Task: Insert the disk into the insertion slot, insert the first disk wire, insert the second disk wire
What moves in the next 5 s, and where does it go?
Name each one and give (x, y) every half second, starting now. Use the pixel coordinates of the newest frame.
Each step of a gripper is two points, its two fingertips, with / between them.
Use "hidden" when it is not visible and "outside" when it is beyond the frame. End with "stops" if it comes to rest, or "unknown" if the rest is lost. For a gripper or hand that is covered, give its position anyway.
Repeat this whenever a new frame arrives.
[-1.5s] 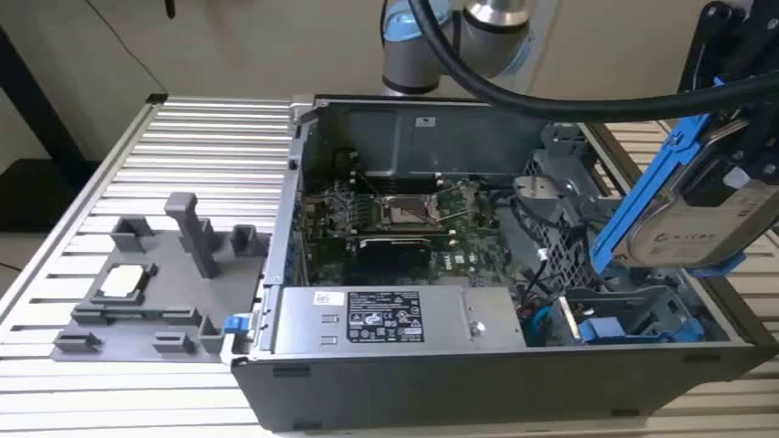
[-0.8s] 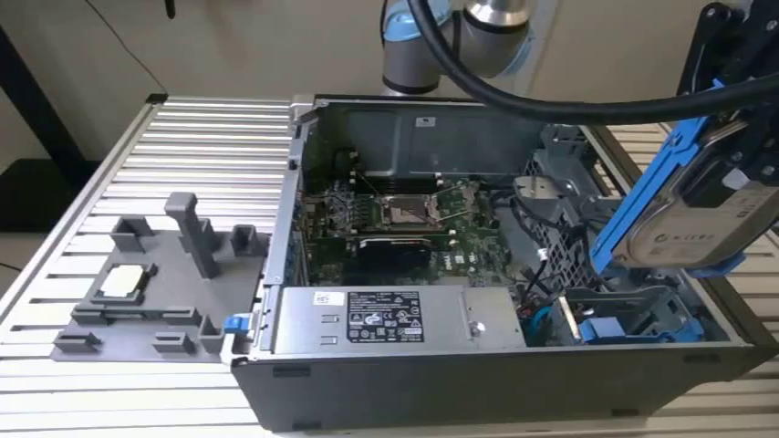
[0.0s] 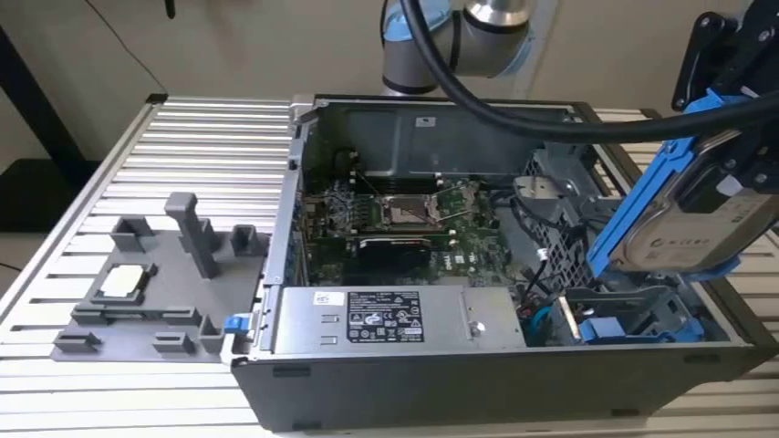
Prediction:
hard disk in blue caddy: (696, 204) (693, 210) (690, 215) (686, 220) (683, 224) (680, 229) (677, 233) (675, 238) (672, 242) (669, 246) (667, 249)
gripper: (674, 185)/(693, 208) (670, 189)/(689, 212) (665, 195)/(684, 218) (661, 201)/(679, 224) (659, 206)/(676, 229) (656, 211)/(673, 234) (652, 216)/(669, 239) (649, 220)/(666, 243) (645, 224)/(661, 247) (642, 227)/(658, 250) (640, 230)/(656, 252)

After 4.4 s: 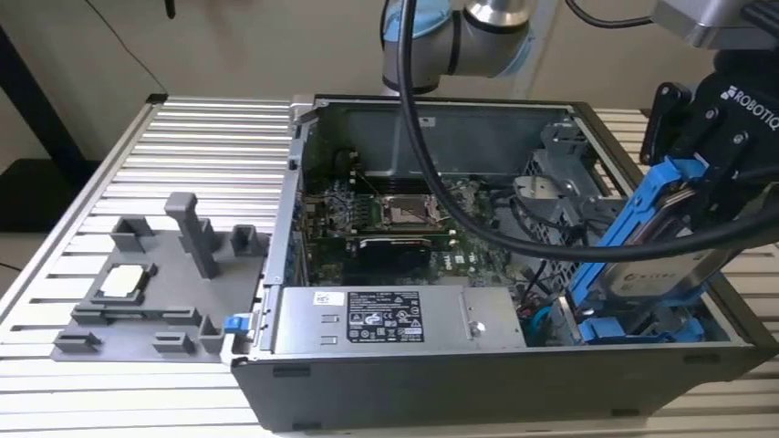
hard disk in blue caddy: (669, 246) (668, 249) (666, 251) (664, 254) (663, 257) (660, 261) (657, 266) (654, 271) (651, 276) (648, 281) (646, 286)
gripper: (643, 227)/(659, 249) (641, 229)/(657, 251) (640, 232)/(656, 254) (638, 236)/(654, 258) (636, 240)/(651, 262) (633, 245)/(649, 266) (630, 250)/(646, 271) (626, 256)/(641, 278) (621, 262)/(636, 284) (617, 268)/(631, 290) (613, 274)/(627, 295)

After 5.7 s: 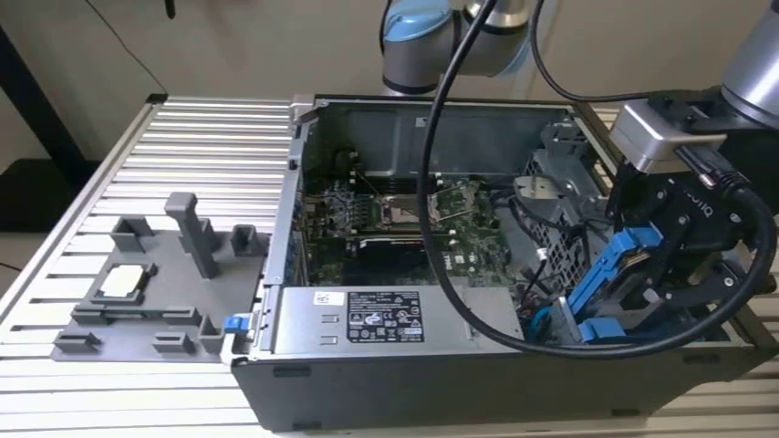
hard disk in blue caddy: (646, 285) (647, 285) (647, 285) (647, 285) (646, 283) (646, 281) (645, 279) (645, 279) (632, 296) (611, 326) (611, 326)
gripper: (612, 269)/(630, 297) (616, 258)/(640, 293) (616, 252)/(645, 294) (620, 260)/(637, 285) (620, 261)/(634, 282) (621, 255)/(635, 276) (618, 252)/(632, 273) (618, 251)/(632, 273) (623, 242)/(639, 267) (625, 245)/(638, 264) (635, 236)/(646, 252)

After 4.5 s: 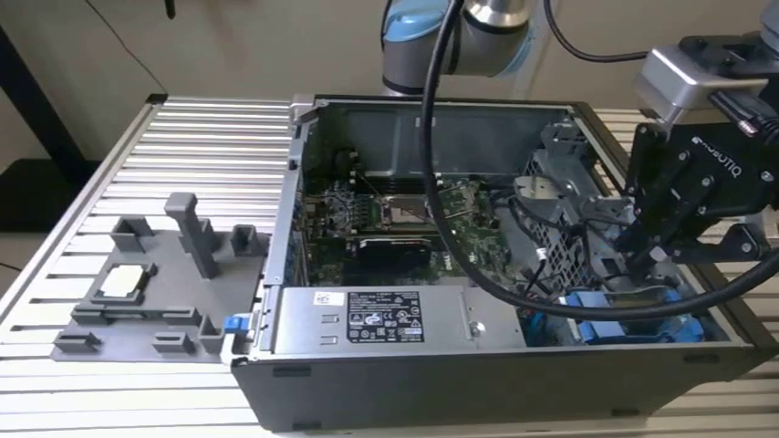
gripper: (625, 245)/(638, 264) (635, 236)/(646, 252) (641, 227)/(651, 243) (652, 222)/(662, 237) (656, 222)/(667, 237) (658, 223)/(669, 238) (655, 224)/(667, 239) (652, 227)/(664, 242) (647, 226)/(665, 248) (652, 230)/(662, 241) (655, 231)/(662, 239)

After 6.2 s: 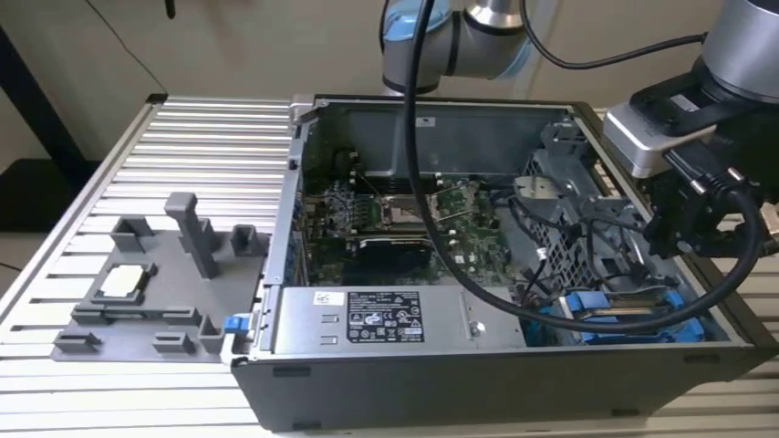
gripper: (657, 237)/(666, 247) (657, 232)/(671, 247) (659, 237)/(666, 244) (670, 241)/(677, 249) (676, 250)/(684, 257) (669, 253)/(677, 261) (660, 255)/(667, 263) (656, 257)/(662, 264) (653, 258)/(659, 266) (651, 259)/(657, 267) (658, 260)/(665, 268)

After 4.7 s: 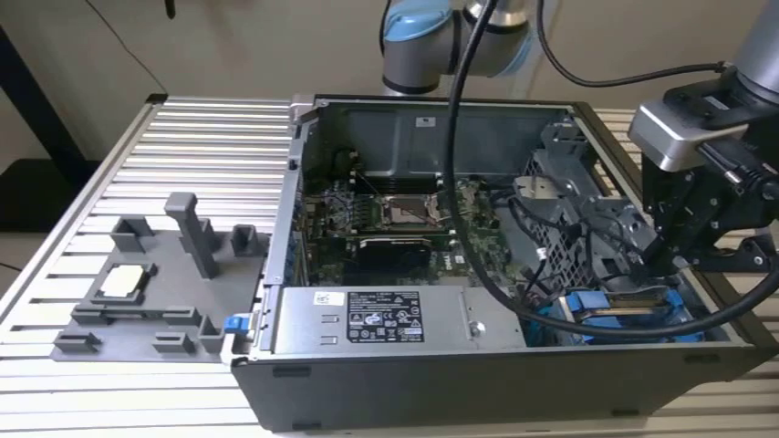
black disk cable: (599, 234) (606, 231) (610, 228) stops
gripper: (654, 260)/(660, 267) (662, 260)/(668, 268) (666, 260)/(672, 268) (666, 261)/(673, 269) (667, 262)/(673, 270) (668, 263)/(673, 271) (667, 264)/(672, 272) (666, 266)/(671, 274) (665, 270)/(670, 278) (661, 273)/(666, 281) (656, 277)/(661, 285)

